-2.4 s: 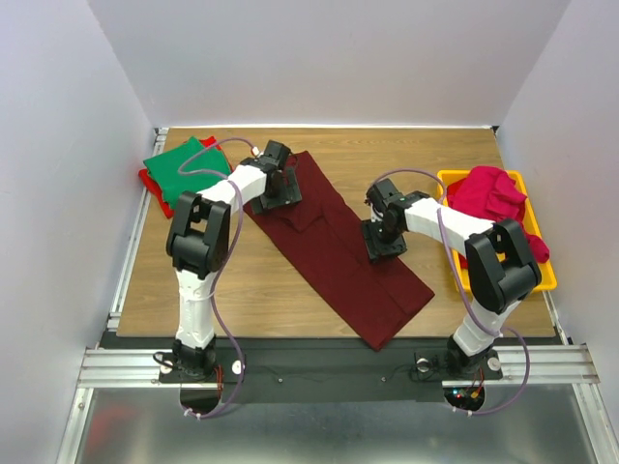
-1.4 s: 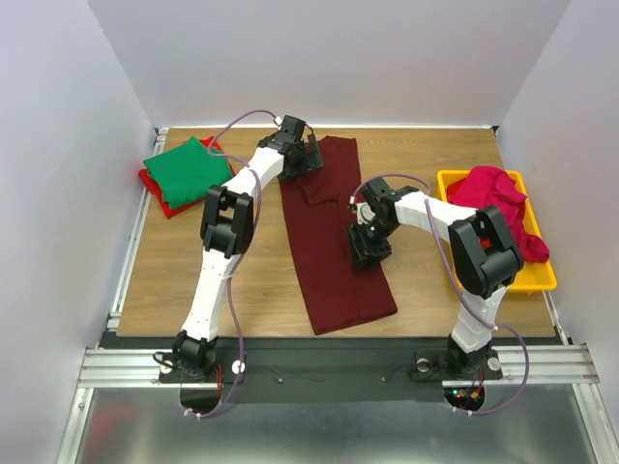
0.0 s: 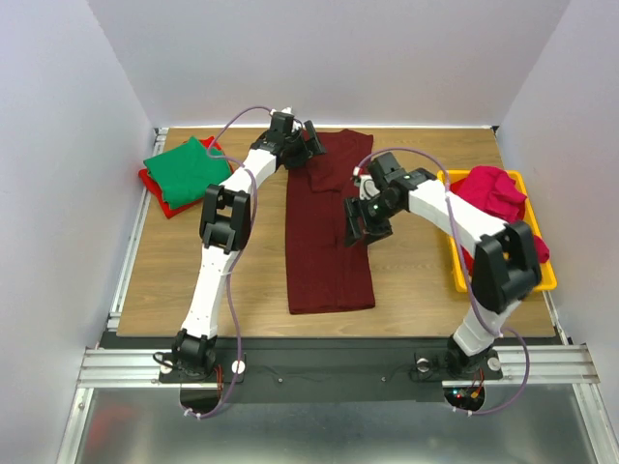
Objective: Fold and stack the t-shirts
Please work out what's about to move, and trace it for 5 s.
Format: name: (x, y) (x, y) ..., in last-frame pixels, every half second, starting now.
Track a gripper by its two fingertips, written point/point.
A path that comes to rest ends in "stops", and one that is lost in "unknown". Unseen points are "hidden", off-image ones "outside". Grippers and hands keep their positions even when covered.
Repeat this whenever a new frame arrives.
maroon t-shirt: (330, 221) (330, 221) (330, 221) (330, 221) (330, 221) (330, 221) (330, 221) (328, 224) (327, 225) (326, 213) (326, 201)
robot's left gripper: (304, 161)/(325, 151) (282, 142)/(311, 137) (264, 273)/(294, 271) (266, 284)/(296, 281) (268, 294)/(297, 293) (274, 310)/(296, 310) (281, 307)/(298, 307) (294, 306)/(294, 306) (300, 307)/(300, 307) (291, 271)/(291, 271) (289, 227)/(289, 227)
robot's right gripper: (345, 246)/(363, 244) (362, 272)/(385, 273) (366, 303)/(385, 303) (368, 299)/(381, 299) (368, 303)/(374, 303) (370, 306)/(372, 306) (369, 307)/(371, 306) (370, 307)/(370, 307) (366, 295)/(366, 295) (362, 270)/(362, 270) (359, 226)/(359, 226)

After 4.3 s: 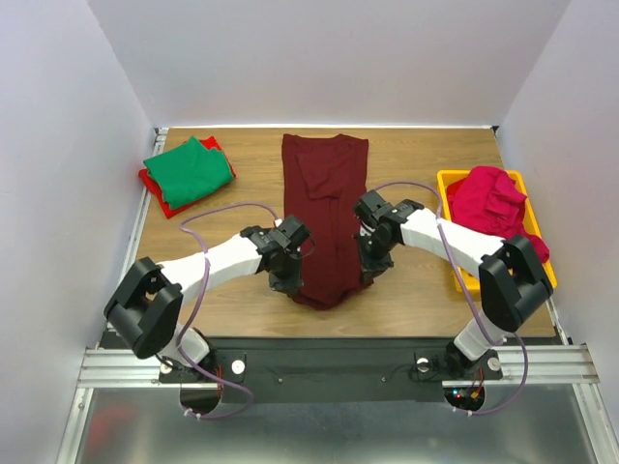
maroon t-shirt: (326, 219) (326, 206) (325, 196) (326, 192) stops
robot's left gripper: (296, 293)/(296, 293) (291, 247)/(291, 247) (289, 210)/(289, 210) (289, 202)/(289, 202) (290, 200)/(290, 200) (276, 170)/(304, 166) (294, 219)/(322, 216) (297, 242)/(324, 241) (297, 242)/(324, 242) (288, 228)/(317, 225) (278, 246)/(307, 242)
robot's right gripper: (362, 281)/(362, 281) (361, 244)/(361, 244) (360, 215)/(360, 215) (363, 204)/(363, 204) (366, 199)/(366, 199) (357, 176)/(376, 176) (359, 208)/(376, 208) (363, 240)/(380, 240) (366, 243)/(383, 244) (358, 227)/(373, 229) (363, 243)/(375, 245)

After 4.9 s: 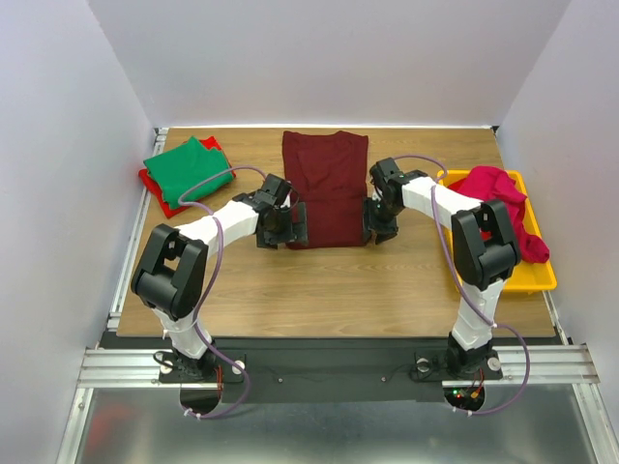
maroon t-shirt: (326, 189) (326, 189) (326, 189) (326, 189) (326, 192) (331, 207) (336, 229) (340, 230) (340, 224) (339, 217) (336, 208)
robot's left gripper: (278, 246)/(307, 242) (277, 246)/(306, 242) (279, 248)/(302, 246) (287, 243)/(296, 241) (293, 244)/(293, 244) (299, 262)/(299, 262) (306, 281)/(306, 281) (307, 262)/(307, 262) (300, 238)/(301, 238) (300, 217)/(300, 217) (296, 206)/(297, 206)
robot's right gripper: (362, 241)/(375, 242) (364, 243)/(371, 243) (366, 242)/(366, 242) (366, 242)/(366, 242) (365, 243)/(366, 243) (377, 254)/(377, 254) (389, 268)/(389, 268) (384, 240)/(384, 240) (376, 208)/(376, 208) (371, 187)/(371, 187) (365, 175)/(365, 175)

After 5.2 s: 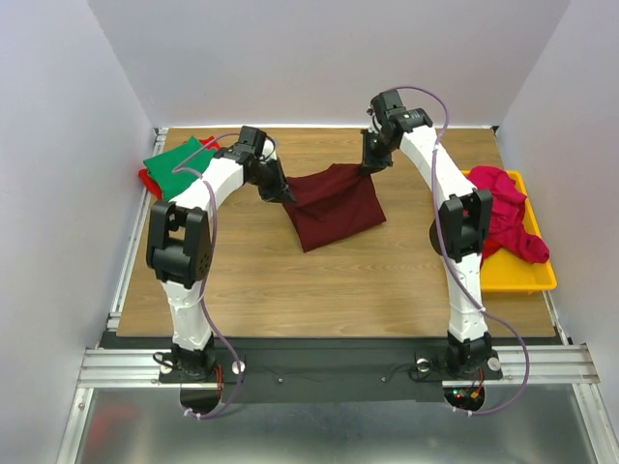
maroon t-shirt: (335, 205) (332, 202) (332, 201) (332, 201) (334, 201) (337, 201) (341, 198) (335, 196) (287, 180) (244, 162) (212, 147)
robot's left gripper: (294, 200)/(295, 200) (274, 147)/(296, 132) (272, 207)/(295, 193) (276, 210)/(298, 197) (282, 215)/(303, 202) (305, 218)/(326, 207) (327, 210)/(343, 203) (325, 208)/(328, 207) (267, 178)/(271, 178) (247, 150)/(252, 150) (199, 139)/(204, 138)
robot's right gripper: (363, 173)/(364, 173) (357, 143)/(378, 149) (357, 169)/(374, 172) (350, 187)/(363, 189) (355, 204)/(368, 205) (354, 205)/(367, 206) (351, 209)/(363, 210) (350, 214)/(367, 215) (351, 218)/(371, 219) (351, 227)/(371, 228) (351, 230)/(370, 230)

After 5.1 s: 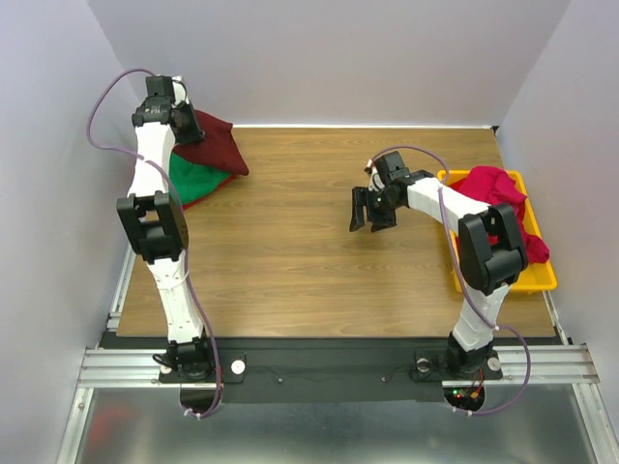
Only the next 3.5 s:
maroon t-shirt: (210, 145) (200, 144) (201, 160) (194, 164) (189, 168) stops
robot's left gripper: (200, 139)/(204, 137) (187, 142)/(191, 141) (183, 165)/(188, 164) (173, 179)/(177, 177) (155, 188)/(181, 174) (137, 193)/(165, 175) (188, 210)/(221, 198) (250, 220)/(284, 214)
robot's right gripper: (350, 230)/(370, 230) (350, 229)/(369, 230) (349, 230)/(368, 230) (351, 235)/(370, 236) (350, 235)/(369, 236) (350, 231)/(371, 231) (360, 221)/(384, 221) (378, 210)/(404, 212)

